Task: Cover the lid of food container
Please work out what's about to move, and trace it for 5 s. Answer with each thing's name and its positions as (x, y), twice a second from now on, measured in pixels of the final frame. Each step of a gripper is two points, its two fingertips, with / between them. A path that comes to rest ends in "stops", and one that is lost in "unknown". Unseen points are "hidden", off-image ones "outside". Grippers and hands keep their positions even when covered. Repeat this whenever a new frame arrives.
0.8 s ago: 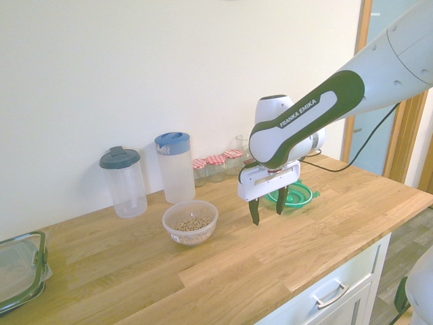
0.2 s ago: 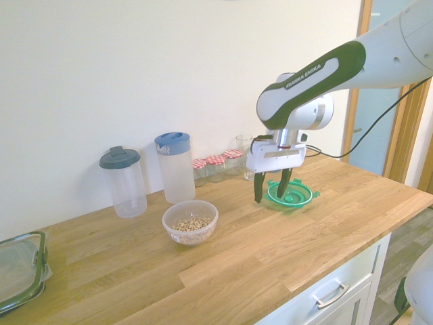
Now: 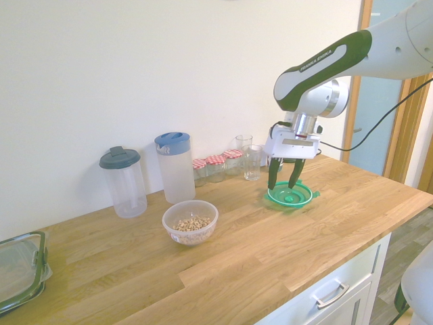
green container lid: (290, 195) (290, 195) (290, 195) (290, 195) (290, 195) (289, 195) (290, 188) (292, 178) (293, 168) (292, 158) (290, 149)
robot gripper: (271, 190)/(290, 188) (290, 179)/(307, 183) (300, 176)/(316, 184) (294, 182)/(310, 189) (293, 184)/(309, 192) (293, 189)/(307, 192) (296, 184)/(307, 185) (299, 175)/(307, 174) (303, 165)/(307, 163) (300, 152)/(303, 150) (295, 139)/(299, 136)

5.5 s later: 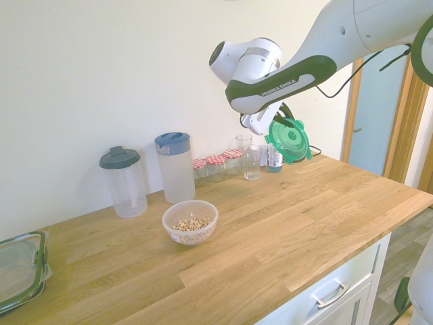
green container lid: (289, 140) (264, 150) (239, 160) (215, 170) (200, 183) (193, 194) (193, 203) (191, 207) (188, 210) (186, 216) (184, 221)
clear plastic bowl with nuts: (191, 223) (191, 223) (191, 223) (191, 223) (191, 223) (191, 223) (190, 224) (190, 225) (187, 227) (185, 229) (184, 231)
robot gripper: (291, 126)/(294, 123) (260, 138)/(262, 135) (228, 151)/(230, 147) (198, 164)/(199, 160) (181, 183)/(182, 179) (173, 197)/(174, 193) (173, 208)/(174, 204) (170, 213)/(172, 209) (166, 219)/(169, 212) (162, 232)/(169, 211) (159, 240)/(171, 206)

